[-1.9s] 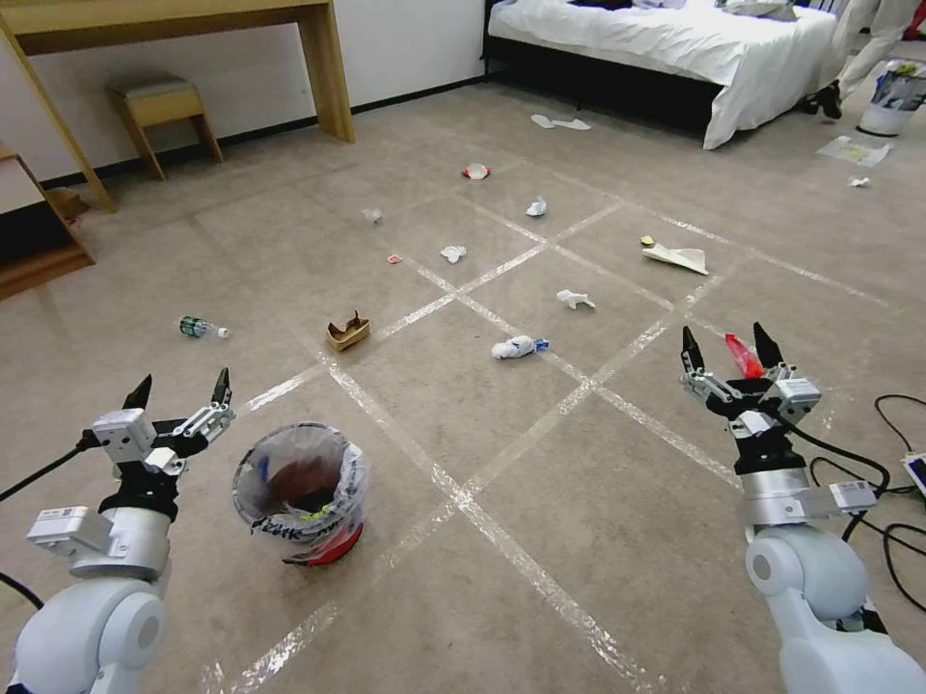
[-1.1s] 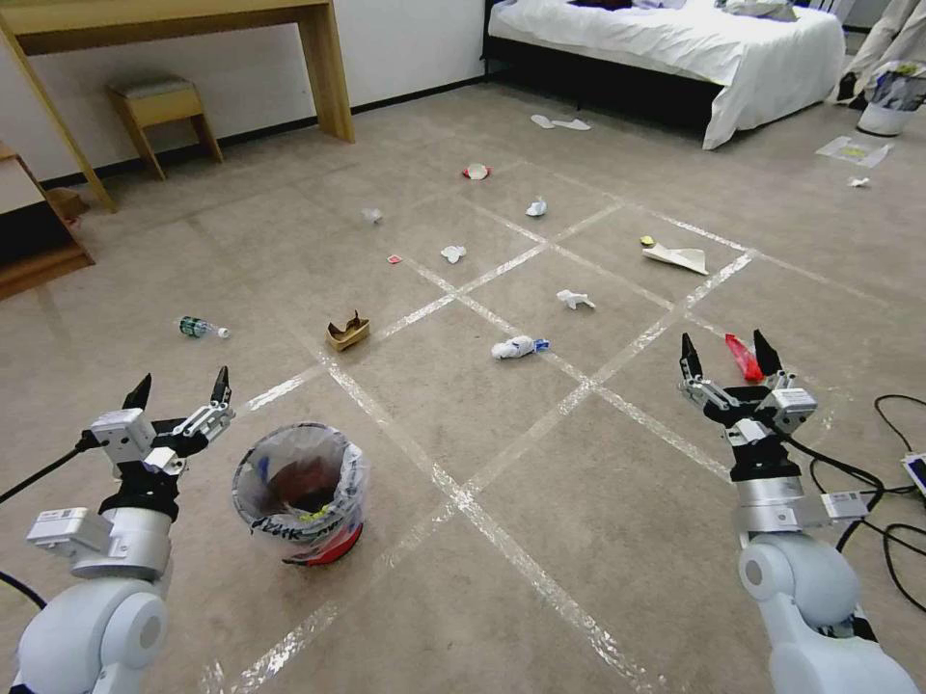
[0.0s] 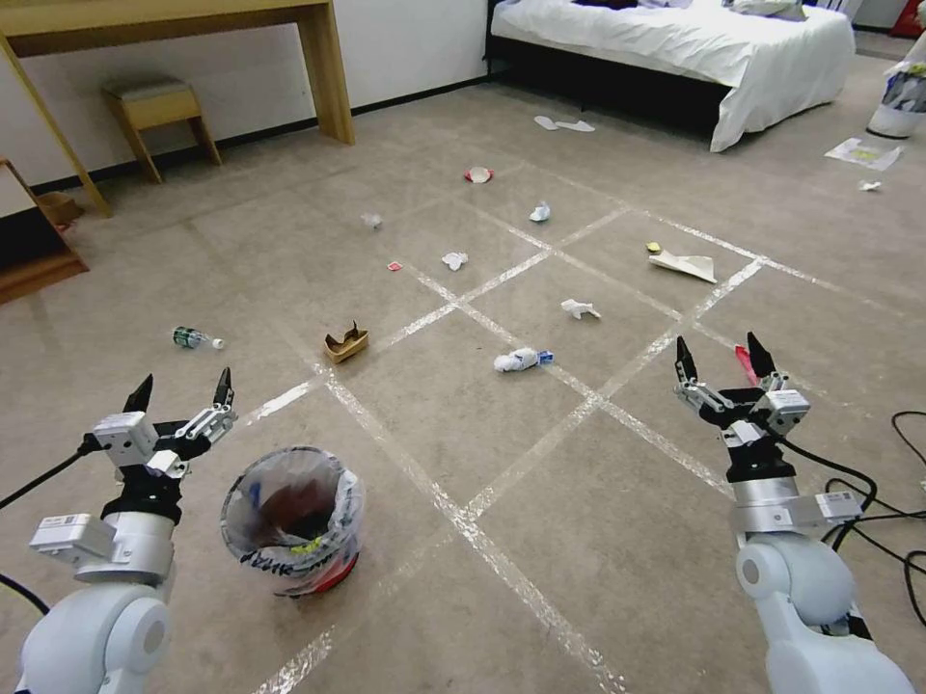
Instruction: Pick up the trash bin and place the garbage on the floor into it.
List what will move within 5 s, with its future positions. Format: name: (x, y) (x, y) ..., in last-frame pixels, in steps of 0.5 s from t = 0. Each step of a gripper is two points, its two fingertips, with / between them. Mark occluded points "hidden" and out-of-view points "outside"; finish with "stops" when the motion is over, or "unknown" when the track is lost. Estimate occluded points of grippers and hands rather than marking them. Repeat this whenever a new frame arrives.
robot's left gripper: (153, 384)/(231, 375) (152, 387)/(230, 378) (154, 409)/(228, 390) (207, 493)/(272, 468) (160, 512)/(224, 483) (173, 519)/(234, 492) (190, 541)/(248, 515) (195, 546)/(252, 519) (205, 559)/(261, 532) (227, 556)/(259, 541) (239, 550)/(241, 549)
robot's right gripper: (755, 337)/(684, 341) (748, 338)/(678, 342) (751, 335)/(680, 340) (754, 336)/(683, 341) (758, 342)/(686, 347) (760, 341)/(687, 347) (761, 341)/(688, 347) (764, 342)/(690, 348) stops

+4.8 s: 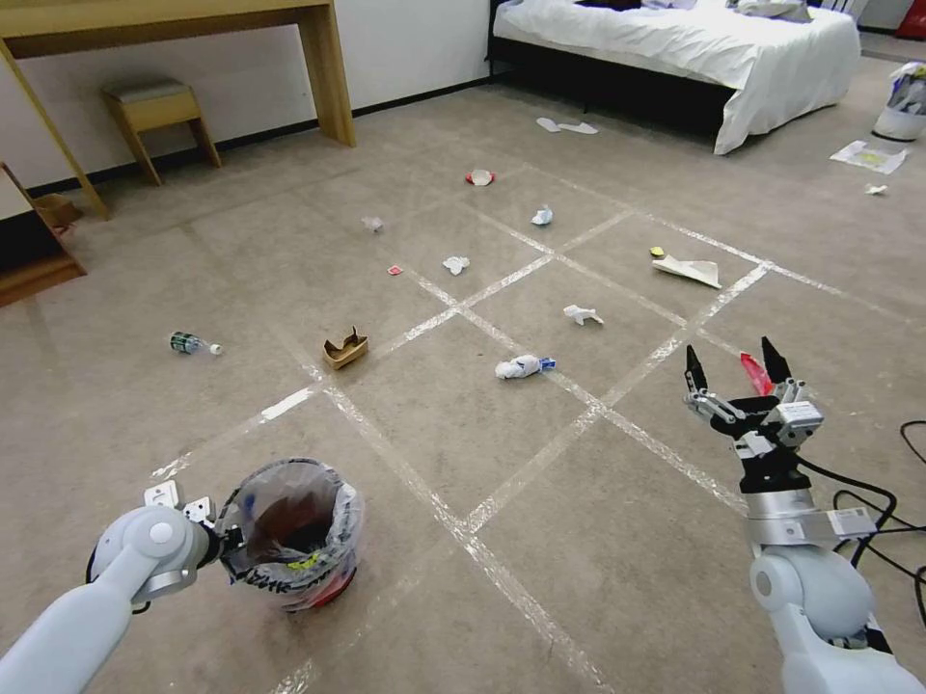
trash bin with clear liner: (292, 535) (300, 533) (306, 528) (304, 507) (301, 486) (296, 484) (295, 483) (295, 485) (295, 487) (299, 490) (304, 492)
crumpled white and blue wrapper: (524, 367) (524, 367) (524, 367) (524, 367) (524, 367) (524, 370) (525, 377) (528, 388) (531, 402) (533, 416) (536, 433)
robot's left gripper: (234, 551)/(246, 545) (239, 554)/(240, 554) (252, 538)/(252, 538) (250, 506)/(251, 506) (242, 507)/(243, 507) (236, 504)/(237, 504) (236, 504)/(236, 503) (235, 506)/(236, 506) stops
robot's right gripper: (768, 342)/(693, 350) (768, 343)/(693, 350) (778, 340)/(702, 345) (807, 346)/(730, 344) (811, 358)/(733, 355) (802, 359)/(725, 358) (796, 358)/(720, 358) stops

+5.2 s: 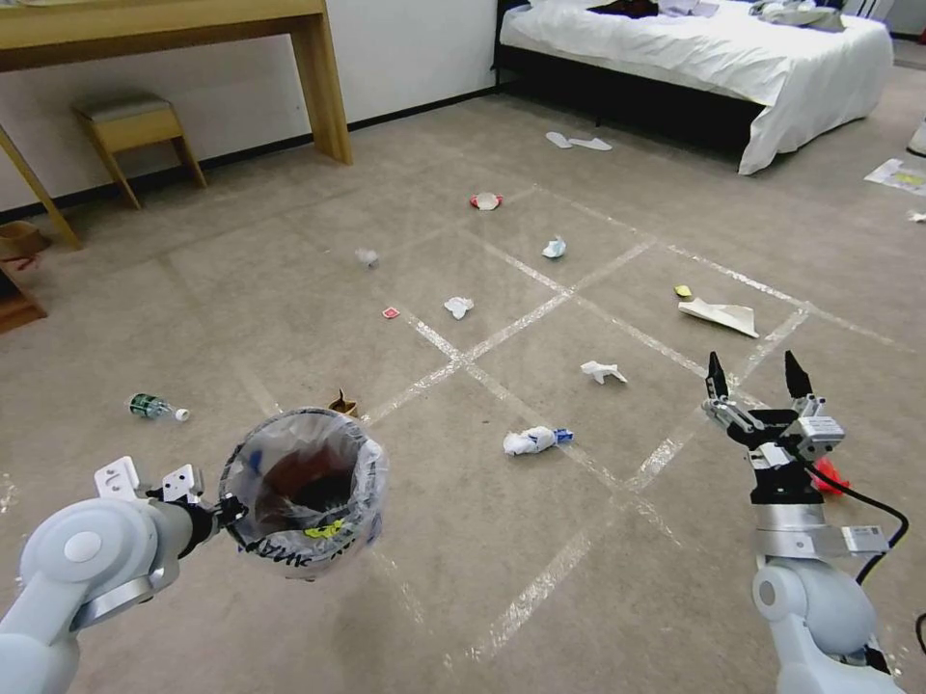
crumpled white and blue wrapper: (537, 440) (540, 458) (541, 479) (544, 503) (549, 532) (553, 559) (557, 584) (561, 608) stops
robot's left gripper: (245, 511)/(245, 511) (243, 513)/(244, 513) (245, 514)/(246, 514) (245, 514)/(246, 513) (244, 513)/(245, 513) (245, 516)/(245, 516) (246, 518)/(247, 518) (248, 517)/(249, 517) (262, 513)/(262, 513) stops
robot's right gripper: (791, 356)/(716, 356) (789, 356)/(714, 356) (791, 356)/(716, 357) (791, 356)/(715, 357) (787, 355)/(712, 357) (789, 356)/(713, 358) (791, 359)/(714, 360) (786, 350)/(709, 359) (685, 423)/(668, 486) (635, 556)/(661, 628) (567, 586)/(601, 642)

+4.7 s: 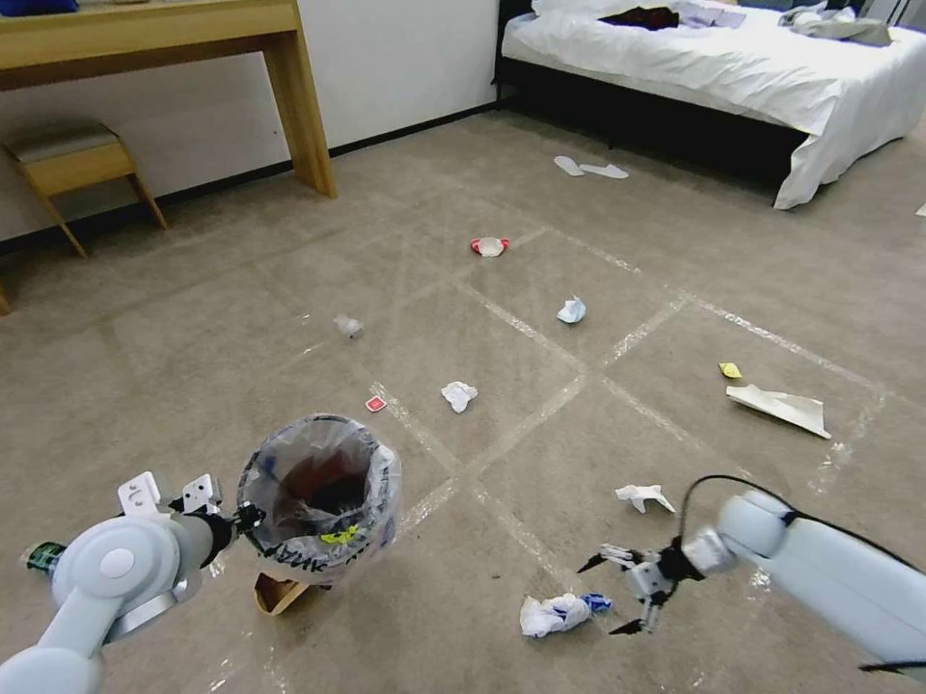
trash bin with clear liner: (320, 499) (322, 497) (325, 496) (329, 495) (332, 494) (334, 494) (333, 490) (333, 489) (340, 484) (349, 478) (352, 478)
crumpled white and blue wrapper: (561, 613) (561, 613) (561, 613) (561, 613) (562, 614) (563, 617) (563, 617) (555, 599) (528, 466) (497, 307) (399, 294)
robot's left gripper: (265, 515)/(265, 514) (265, 516)/(266, 516) (269, 513)/(269, 513) (272, 513)/(273, 513) (273, 513)/(274, 513) (277, 513)/(278, 512) (275, 510)/(276, 509) (276, 505)/(276, 505) (272, 503)/(273, 502) (297, 485)/(298, 484) (294, 494)/(294, 494)
robot's right gripper: (593, 568)/(624, 631) (573, 590)/(608, 646) (570, 593)/(600, 648) (561, 582)/(586, 635) (547, 577)/(572, 629) (557, 572)/(580, 623) (557, 586)/(570, 616) (570, 601)/(571, 601) (579, 425)/(579, 425) (579, 236)/(578, 236) (374, 327)/(374, 328)

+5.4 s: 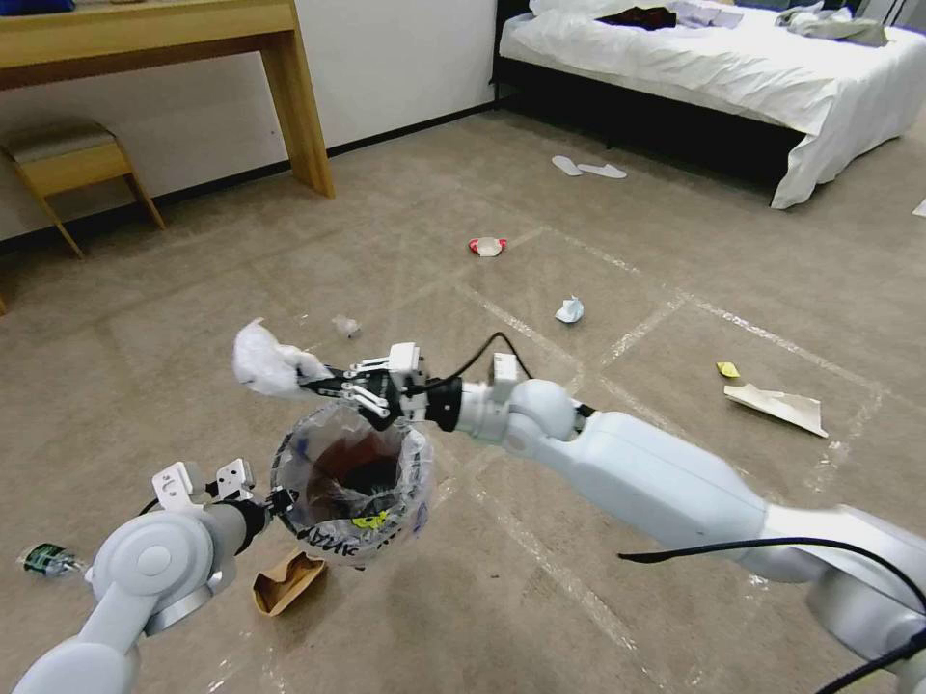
crumpled white and blue wrapper: (284, 363) (289, 396) (295, 429) (305, 434) (316, 439) (330, 463) (343, 492) (342, 492) (345, 498) (350, 497) (354, 499)
robot's right gripper: (298, 376)/(298, 377) (284, 415)/(284, 415) (304, 435)/(304, 435) (330, 436)/(330, 437) (337, 432)/(332, 445) (348, 422)/(334, 467) (367, 401)/(347, 462) (455, 264)/(421, 316) (667, 241)/(606, 260) (762, 298)/(688, 302) (860, 386)/(760, 375)

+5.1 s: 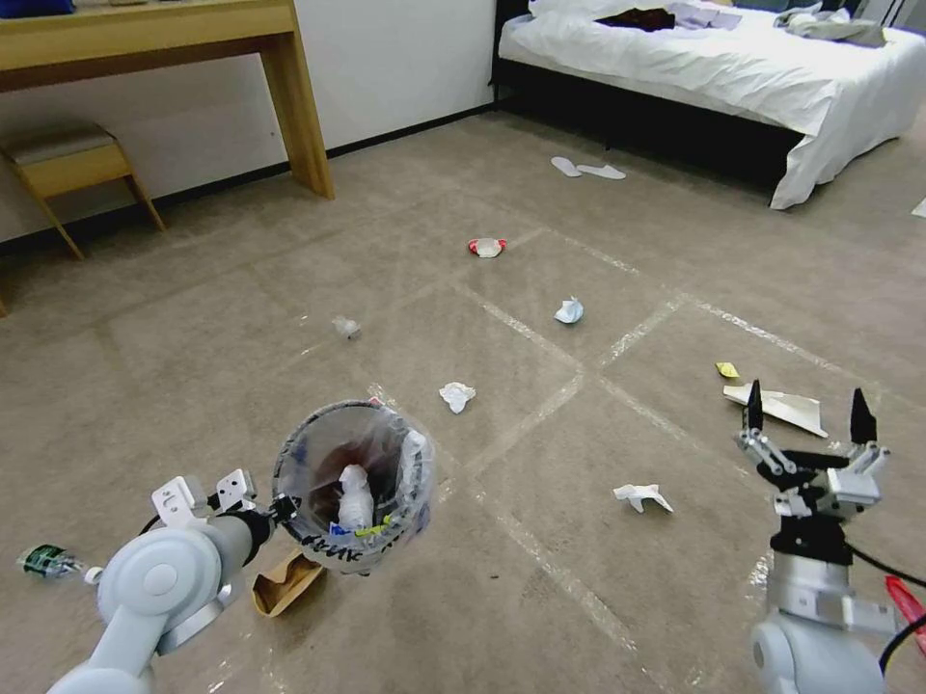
robot's right gripper: (862, 396)/(760, 387) (843, 406)/(742, 396) (828, 413)/(731, 402) (822, 411)/(726, 401) (820, 410)/(725, 401) (819, 408)/(724, 398) (815, 407)/(720, 398) (815, 409)/(721, 401) (809, 393)/(724, 417) (752, 473)/(741, 537) (786, 611)/(825, 689)

